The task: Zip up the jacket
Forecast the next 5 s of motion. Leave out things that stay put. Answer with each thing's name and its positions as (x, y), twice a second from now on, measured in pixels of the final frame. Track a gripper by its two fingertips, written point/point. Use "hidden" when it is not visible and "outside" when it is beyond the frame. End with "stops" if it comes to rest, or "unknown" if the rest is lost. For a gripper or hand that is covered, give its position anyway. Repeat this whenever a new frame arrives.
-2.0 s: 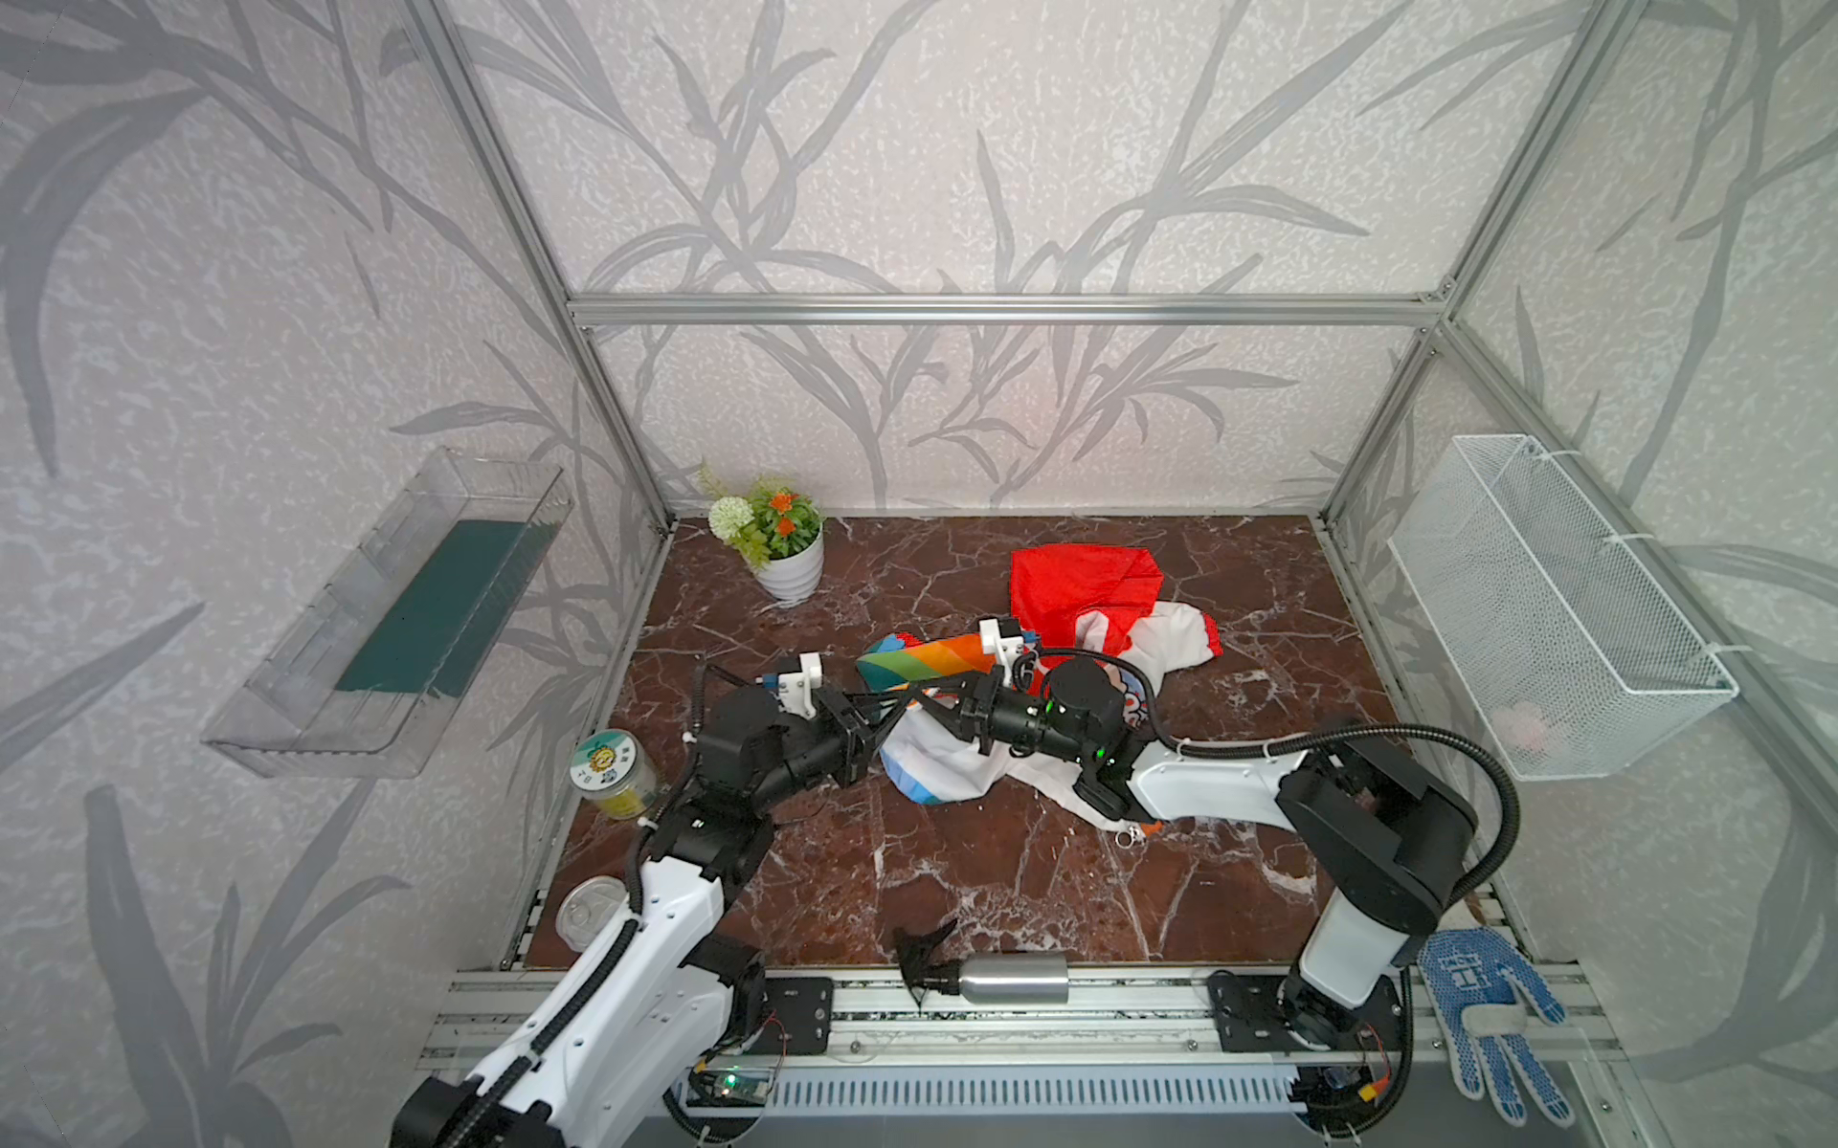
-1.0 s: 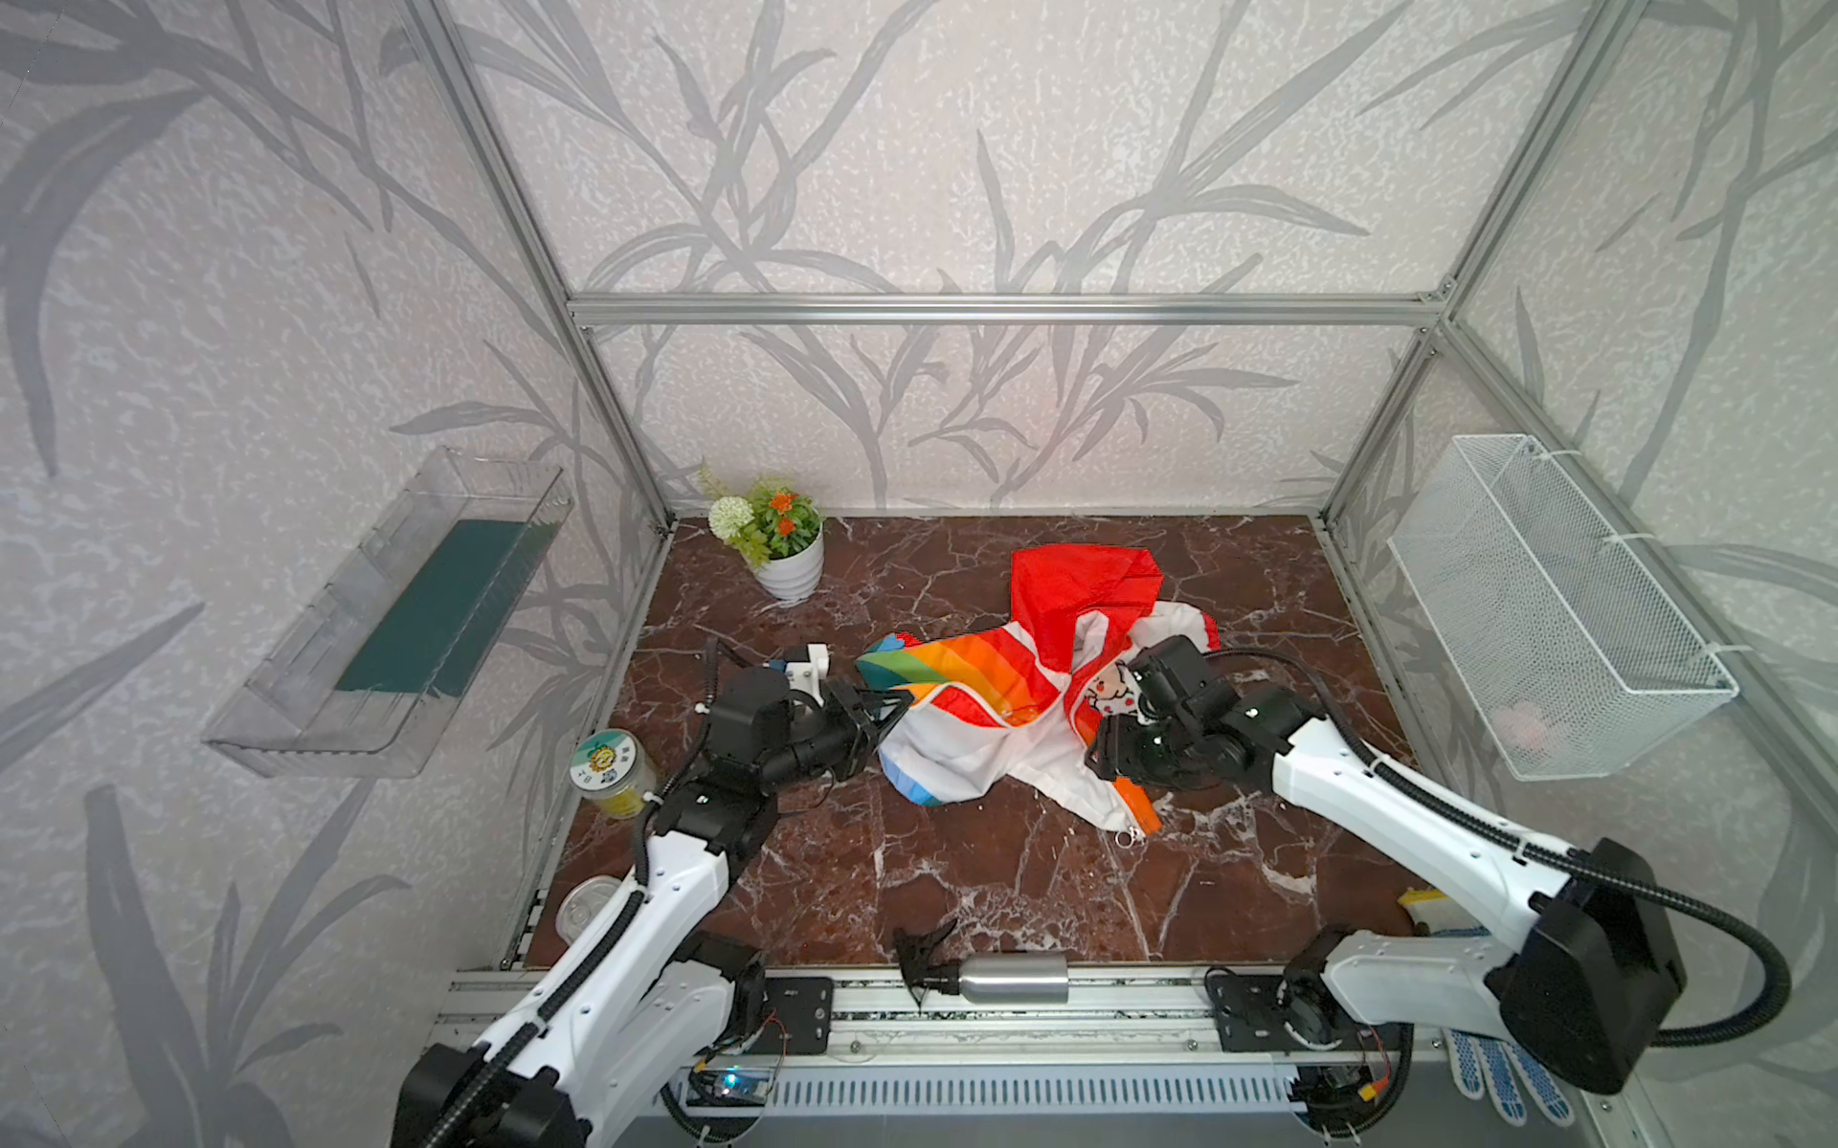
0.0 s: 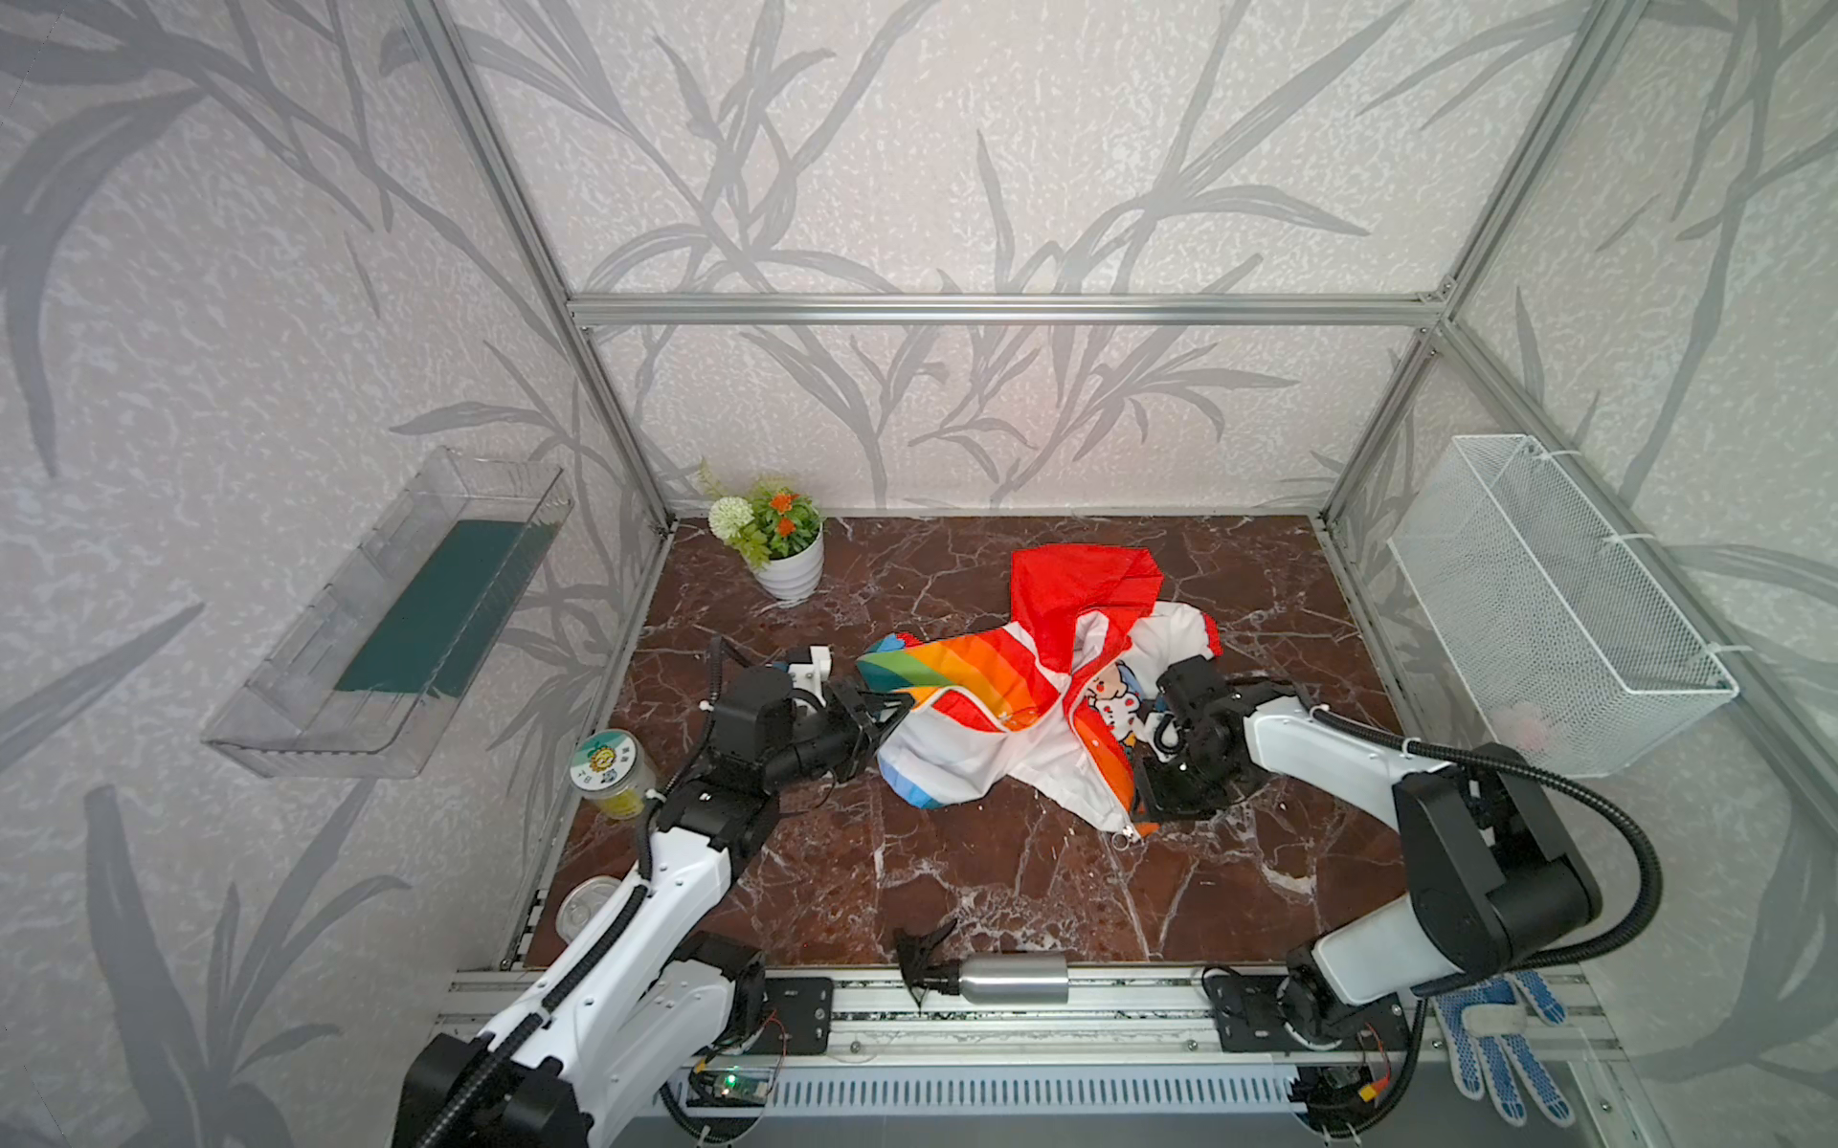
rainbow hooded jacket: (1048, 680) (1048, 678) (1013, 635) (1003, 638) (1013, 626) (1020, 609) stops
robot's left gripper: (909, 702)/(909, 702) (911, 694)/(911, 694) (935, 545)/(935, 545) (967, 463)/(967, 463) (968, 440)/(968, 440) (969, 426)/(969, 426) (983, 427)/(983, 427) (998, 435)/(998, 435) stops
robot's right gripper: (1131, 819)/(1157, 819) (1125, 805)/(1127, 805) (1093, 667)/(1093, 667) (1065, 552)/(1066, 551) (1069, 480)/(1069, 478) (1045, 492)/(1046, 490) (1054, 490)/(1055, 487) (1059, 479)/(1060, 476) stops

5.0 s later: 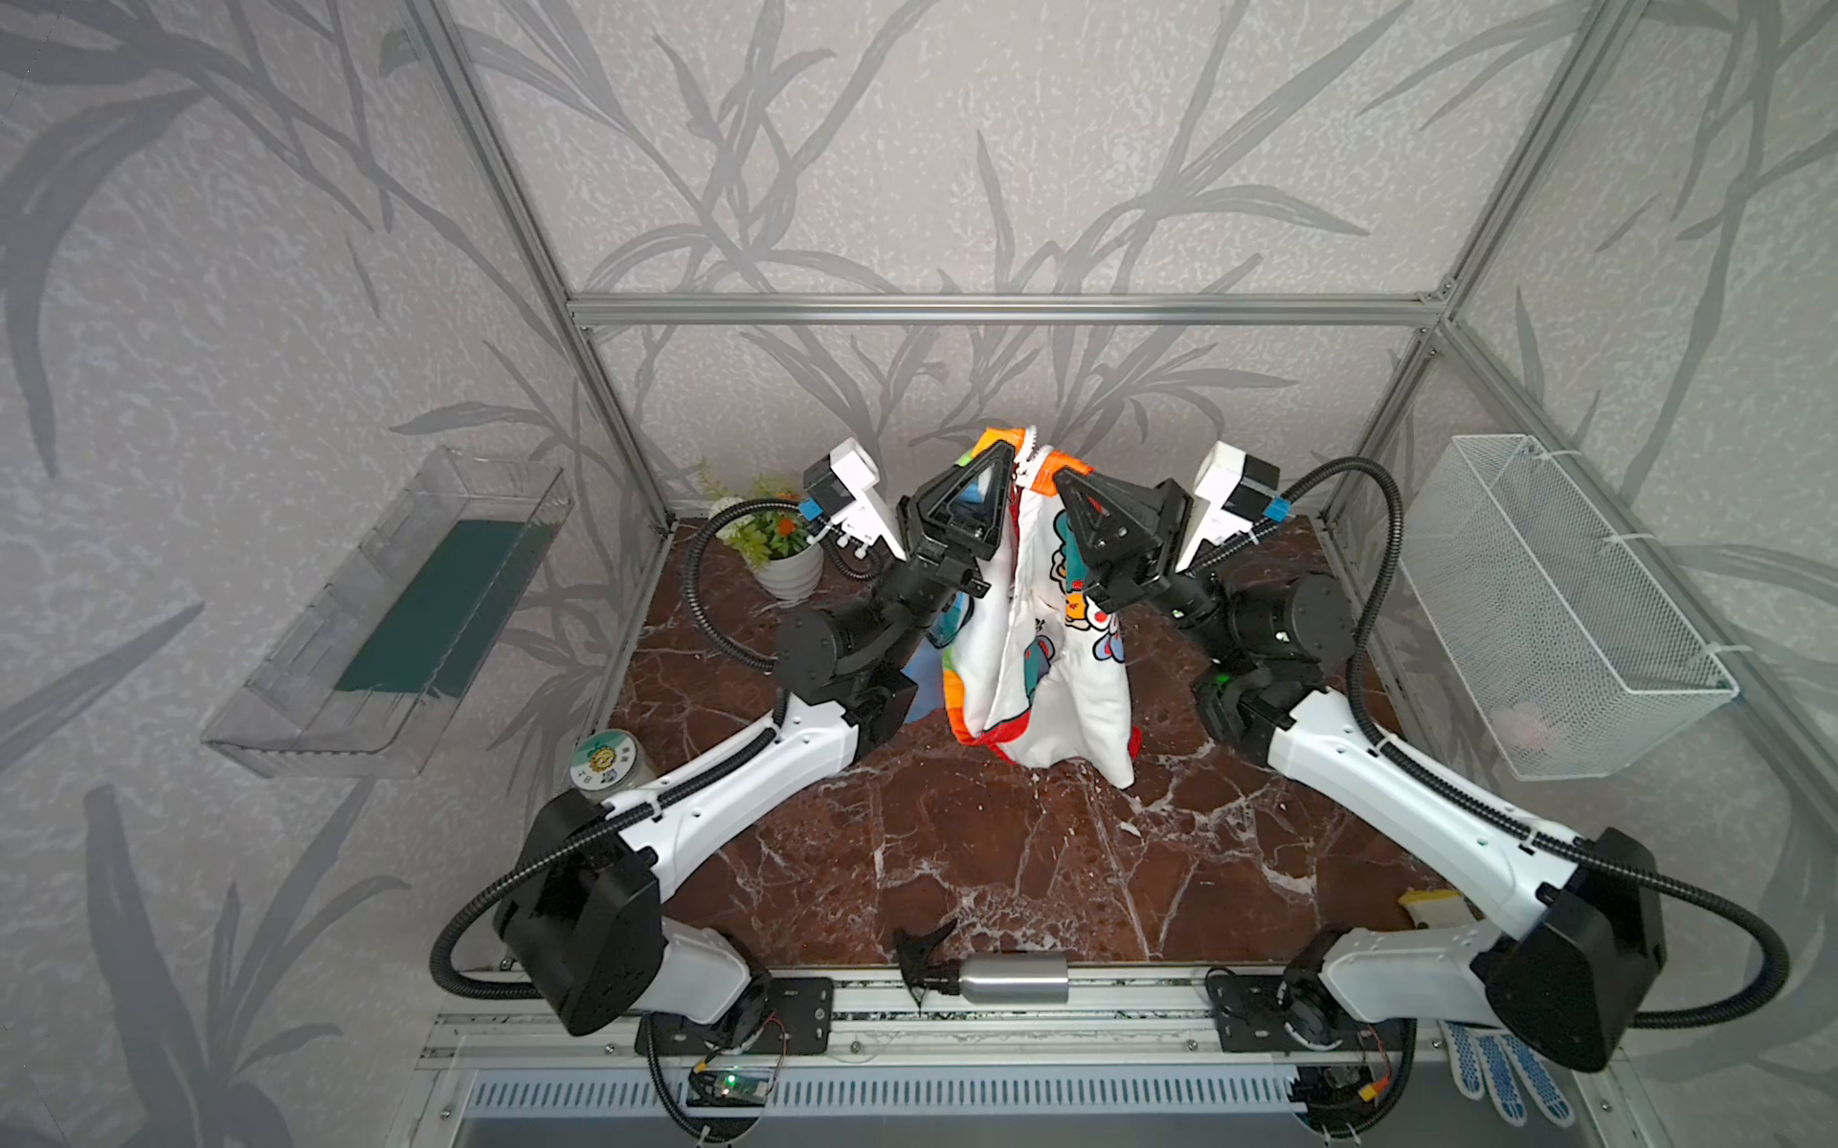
rainbow hooded jacket: (1028, 617) (1028, 617) (1030, 617) (1031, 617) (1031, 620) (1031, 630) (1031, 660) (1029, 735) stops
robot's left gripper: (1007, 444)/(1007, 444) (1007, 446)/(1007, 446) (1005, 451)/(1005, 451) (1004, 455)/(1004, 455) (1007, 460)/(1007, 460) (1009, 473)/(1009, 473) (1010, 534)/(1010, 534) (1032, 649)/(1032, 649) stops
robot's right gripper: (1061, 470)/(1062, 468) (1065, 466)/(1066, 464) (1064, 464)/(1065, 462) (1064, 458)/(1065, 456) (1065, 457)/(1066, 455) (1068, 451)/(1069, 449) (1056, 509)/(1057, 507) (1060, 634)/(1074, 627) (1099, 672)/(1125, 668) (1050, 712)/(1070, 706) (1040, 687)/(1057, 680)

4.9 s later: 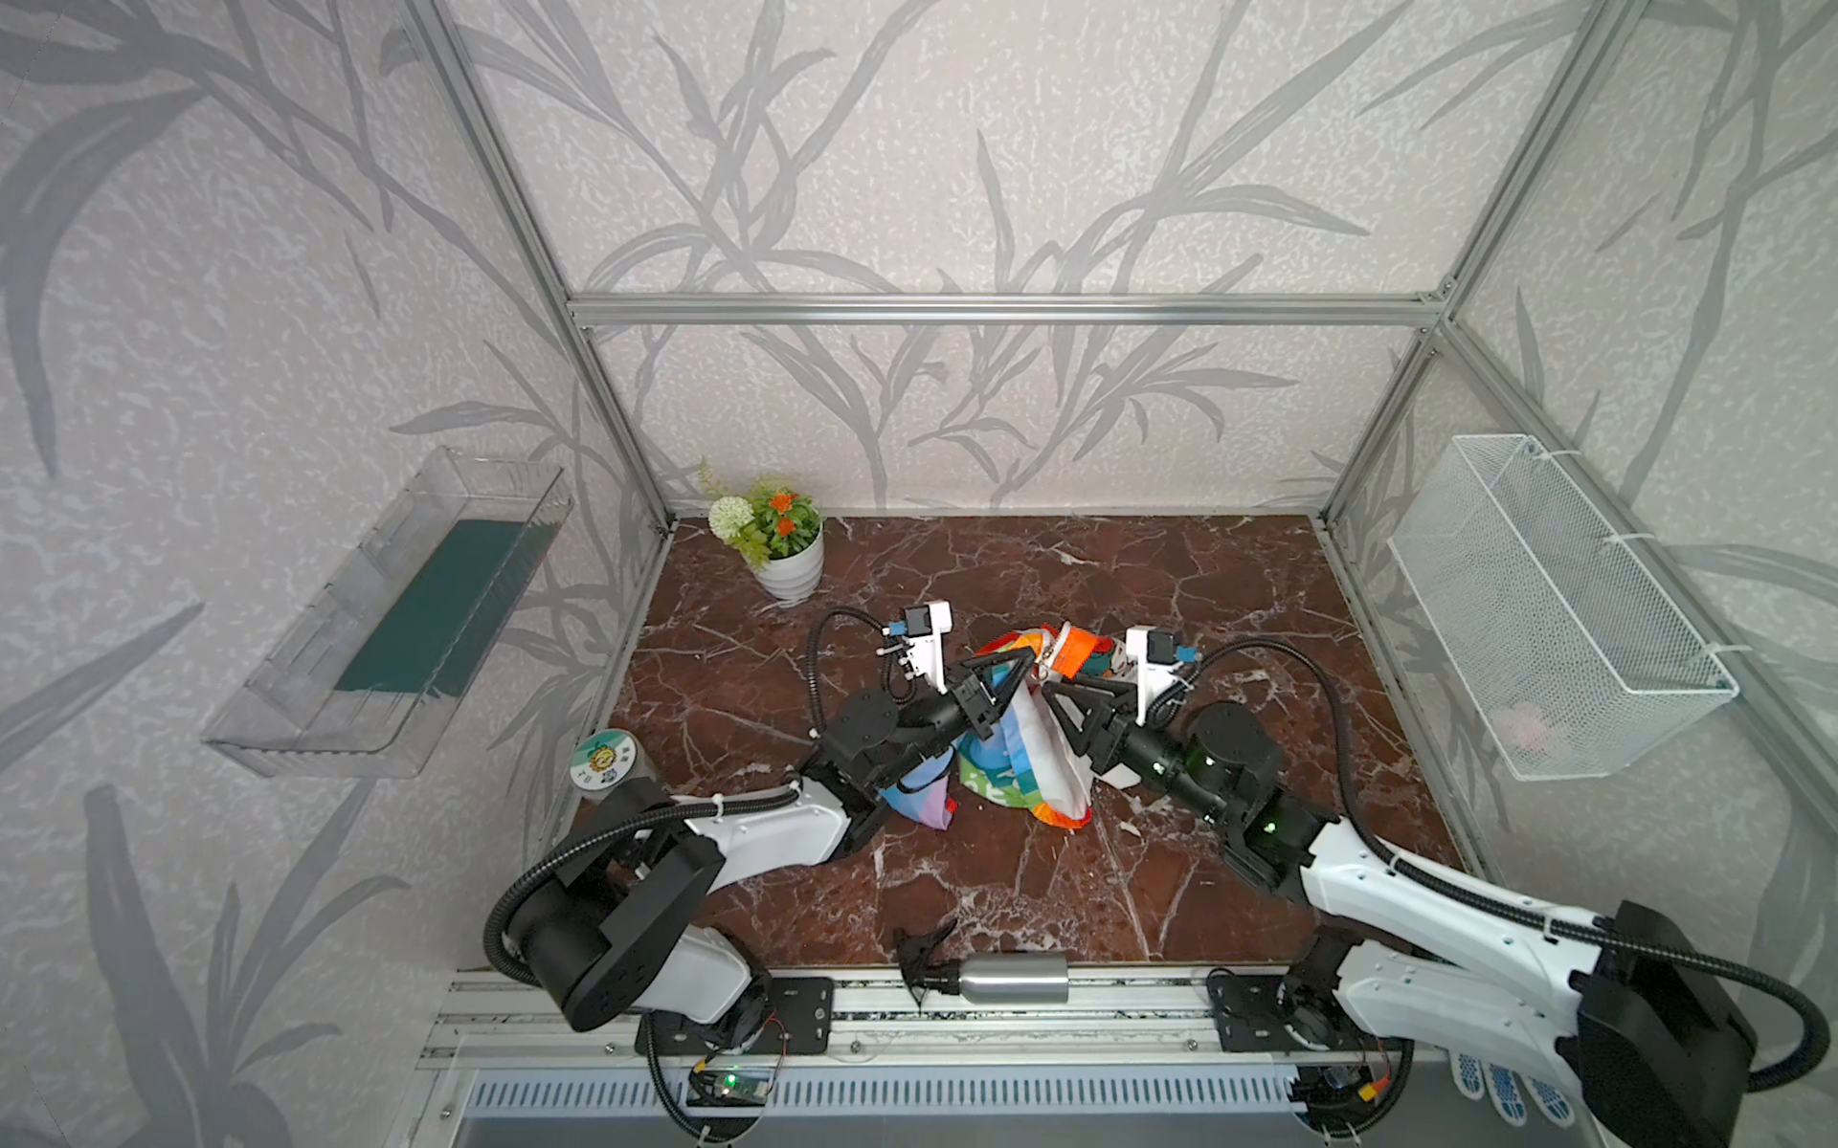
rainbow hooded jacket: (1034, 732) (1034, 732) (1034, 732) (1031, 732) (1031, 735) (1031, 735) (1045, 657) (1048, 637) (1041, 652) (1033, 669) (1031, 680)
robot's left gripper: (1031, 653)/(1031, 653) (1030, 652)/(1030, 652) (1030, 652)/(1030, 652) (1025, 657)/(1025, 657) (1023, 680)/(1023, 680) (1016, 703)/(1016, 703) (1003, 569)/(1003, 569) (970, 654)/(970, 654) (929, 745)/(929, 745) (890, 764)/(890, 764) (870, 771)/(870, 771)
robot's right gripper: (1044, 687)/(1061, 681) (1035, 672)/(1048, 667) (1031, 666)/(1037, 664) (1030, 667)/(1031, 667) (1045, 669)/(1046, 670) (1050, 652)/(1051, 654) (1083, 508)/(1083, 509) (1071, 588)/(1071, 590) (1045, 707)/(1045, 709) (1073, 689)/(1073, 690) (1103, 679)/(1103, 680)

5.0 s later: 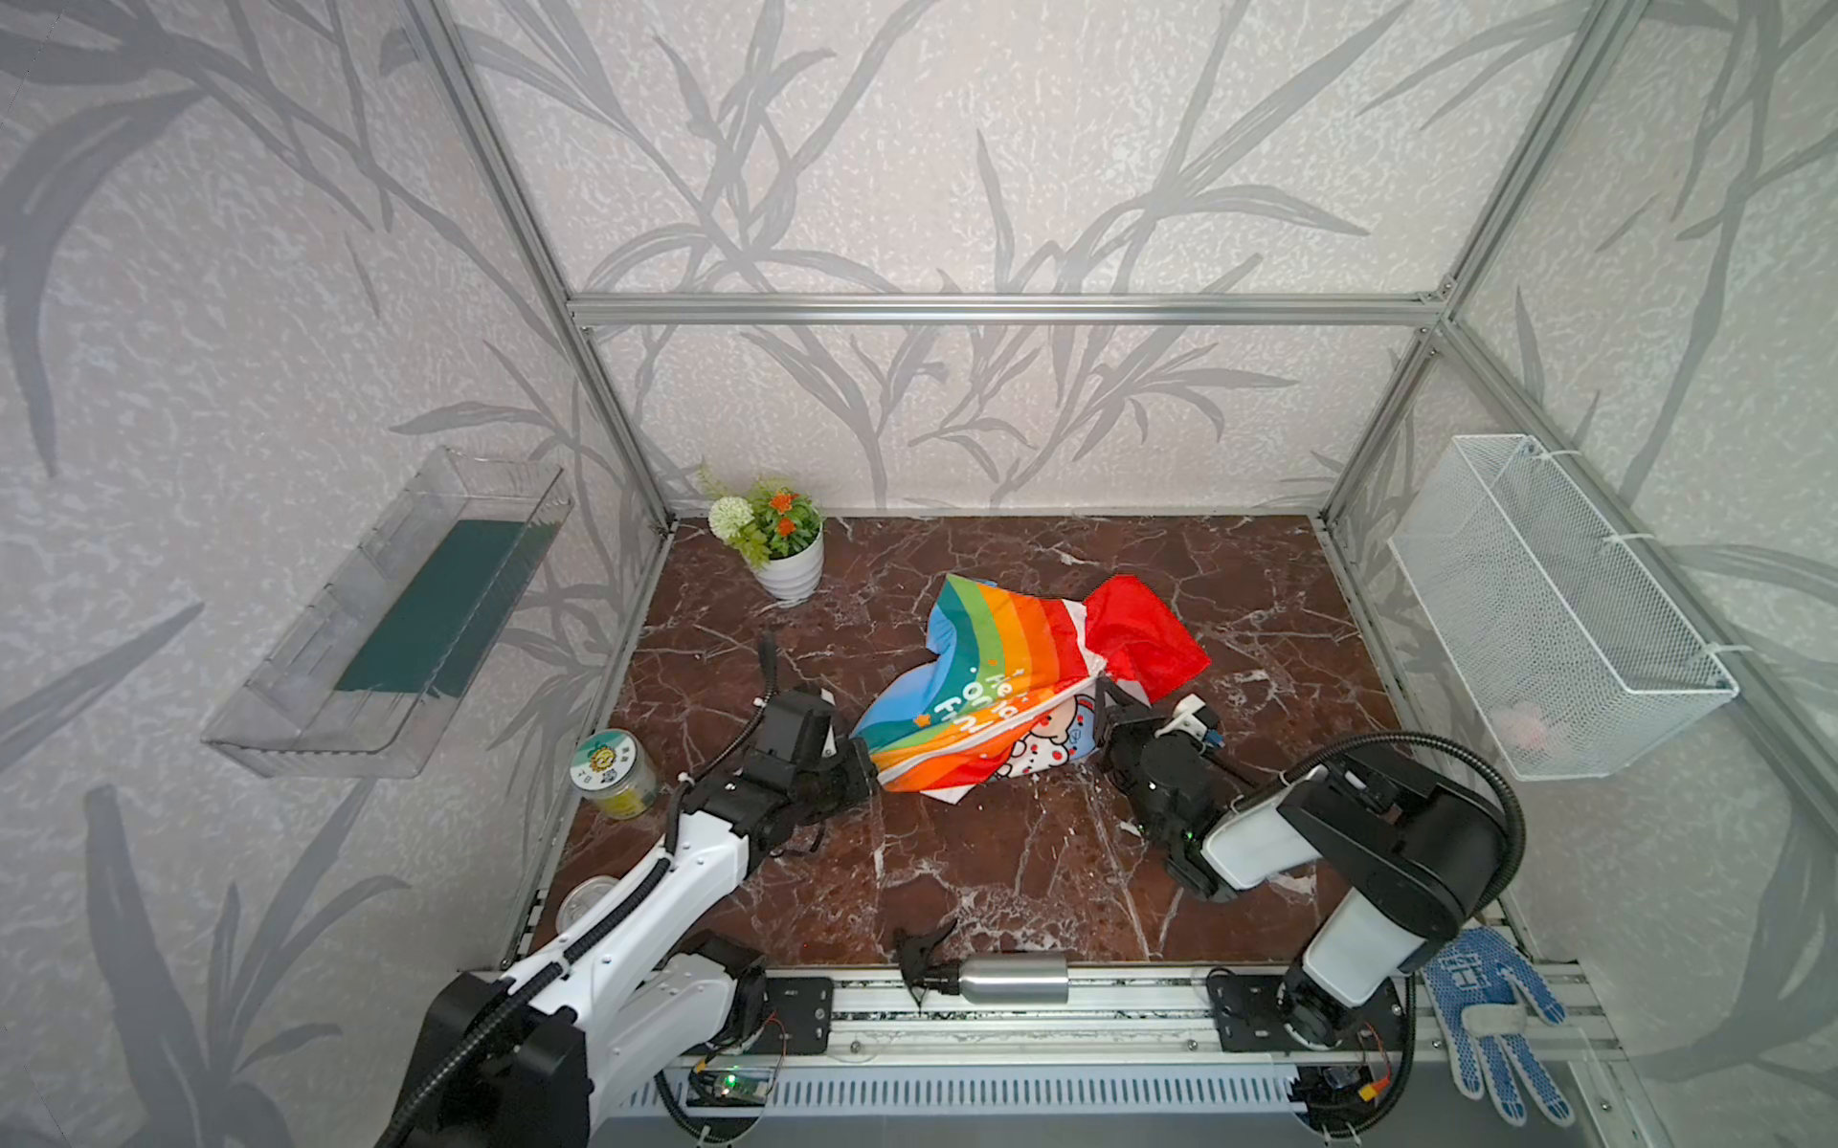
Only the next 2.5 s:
robot's left gripper: (870, 771)/(870, 771) (832, 768)/(872, 750) (738, 710)/(813, 697) (730, 679)/(803, 671) (705, 669)/(775, 654) (705, 663)/(775, 647)
robot's right gripper: (1103, 679)/(1103, 680) (1139, 645)/(1133, 675) (1181, 649)/(1250, 680) (1197, 692)/(1273, 692) (1183, 683)/(1254, 677) (1184, 671)/(1254, 667)

